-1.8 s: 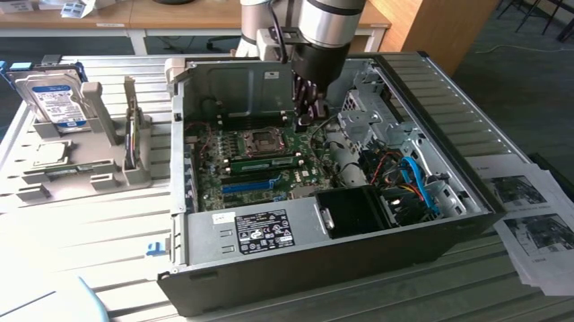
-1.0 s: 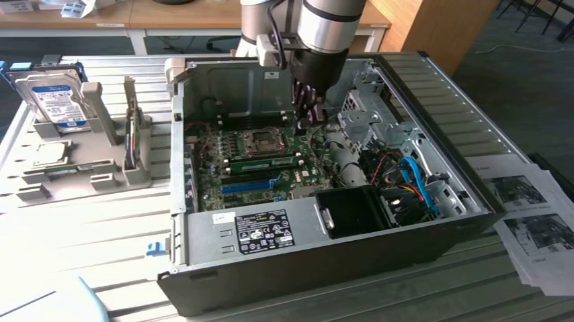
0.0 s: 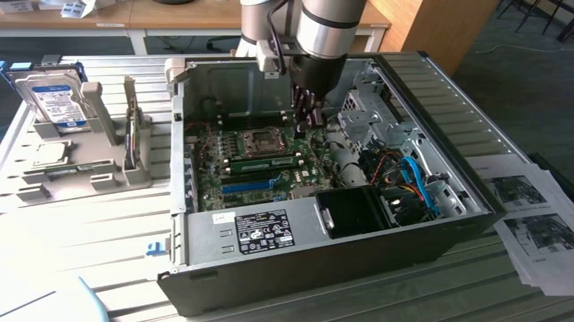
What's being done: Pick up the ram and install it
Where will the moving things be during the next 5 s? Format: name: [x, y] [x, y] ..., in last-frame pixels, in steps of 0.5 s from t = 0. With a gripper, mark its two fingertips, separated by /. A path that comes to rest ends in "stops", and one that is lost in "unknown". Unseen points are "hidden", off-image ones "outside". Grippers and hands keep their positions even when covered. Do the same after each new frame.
robot gripper: [298, 139]/[300, 136] [298, 140]/[300, 138] [297, 146]/[299, 143] [297, 148]/[299, 145] [297, 148]/[299, 146] stops

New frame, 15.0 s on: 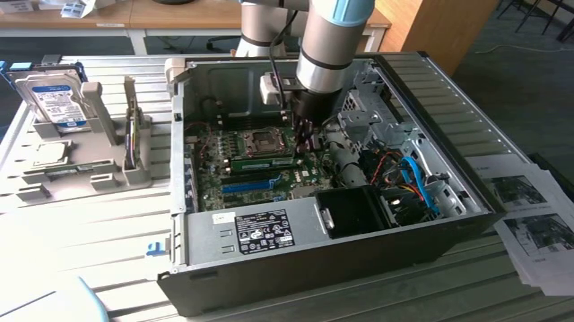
robot gripper: [296, 159]/[298, 157] [297, 157]/[299, 154] [297, 155]/[299, 152] [298, 154]/[300, 151] [298, 153]/[300, 151] [297, 153]/[299, 150] [295, 153]/[296, 150] [292, 153]/[294, 150] [290, 153]/[292, 150] [287, 154]/[289, 151] [285, 154]/[286, 151]

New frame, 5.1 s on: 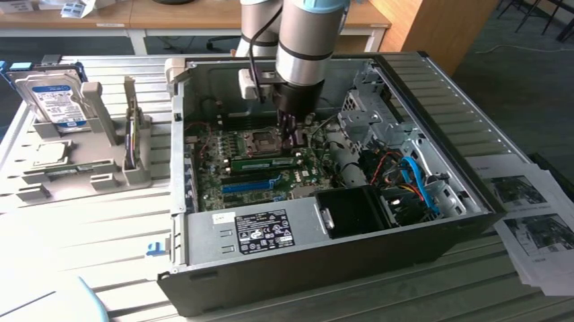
robot gripper: [284, 154]/[286, 151] [283, 154]/[285, 151] [282, 154]/[284, 151] [281, 154]/[283, 151] [280, 154]/[282, 151] [279, 154]/[281, 152] [278, 155]/[280, 152] [274, 155]/[275, 152] [269, 155]/[271, 153] [265, 156]/[266, 153] [260, 156]/[262, 153]

